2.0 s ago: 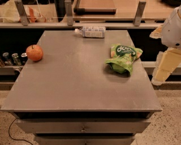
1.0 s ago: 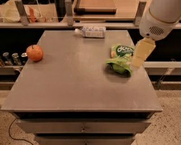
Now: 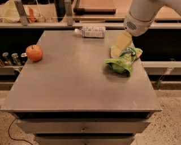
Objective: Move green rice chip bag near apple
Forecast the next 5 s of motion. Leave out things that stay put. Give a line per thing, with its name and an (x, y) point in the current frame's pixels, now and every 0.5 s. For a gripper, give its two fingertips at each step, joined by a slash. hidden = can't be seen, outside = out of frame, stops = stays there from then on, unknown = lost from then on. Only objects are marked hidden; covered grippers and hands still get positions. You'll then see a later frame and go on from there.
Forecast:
green rice chip bag: (123, 59) (123, 59) (123, 59) (123, 59) (123, 59) (123, 59) (123, 60) (122, 59) (119, 56) (117, 50) (116, 48)
robot gripper: (114, 57)/(139, 31) (115, 55)/(149, 37) (117, 51)/(158, 46) (113, 51)/(153, 52) (107, 54)/(145, 55) (106, 58)/(137, 58) (106, 60)/(133, 60) (110, 60)/(131, 58) (115, 57)/(129, 52) (113, 53)/(126, 46) (113, 51)/(125, 44)

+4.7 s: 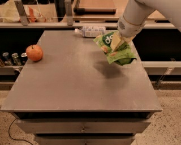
green rice chip bag: (116, 48) (116, 48) (109, 45) (99, 41) (90, 38) (87, 35) (81, 32) (74, 30) (69, 30) (64, 31) (61, 35)
robot gripper: (113, 51)/(125, 44) (113, 51)/(125, 44) (107, 49)/(119, 42) (98, 47)/(109, 39) (89, 44)/(100, 36) (86, 41)/(96, 34) (80, 38)/(90, 31) (74, 36)/(83, 29) (68, 35)/(77, 29) (63, 35)/(72, 29) (60, 37)/(68, 32)

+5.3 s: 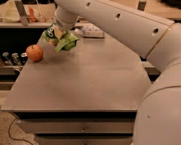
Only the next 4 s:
green rice chip bag: (60, 38) (59, 40) (59, 43) (58, 45) (58, 46) stops
robot gripper: (59, 40)/(66, 34) (58, 42)/(65, 36) (57, 44)/(65, 38) (56, 46)/(64, 39) (55, 48)/(64, 40) (54, 49)/(63, 41) (48, 53)/(67, 36) (50, 53)/(73, 34) (57, 53)/(78, 34)

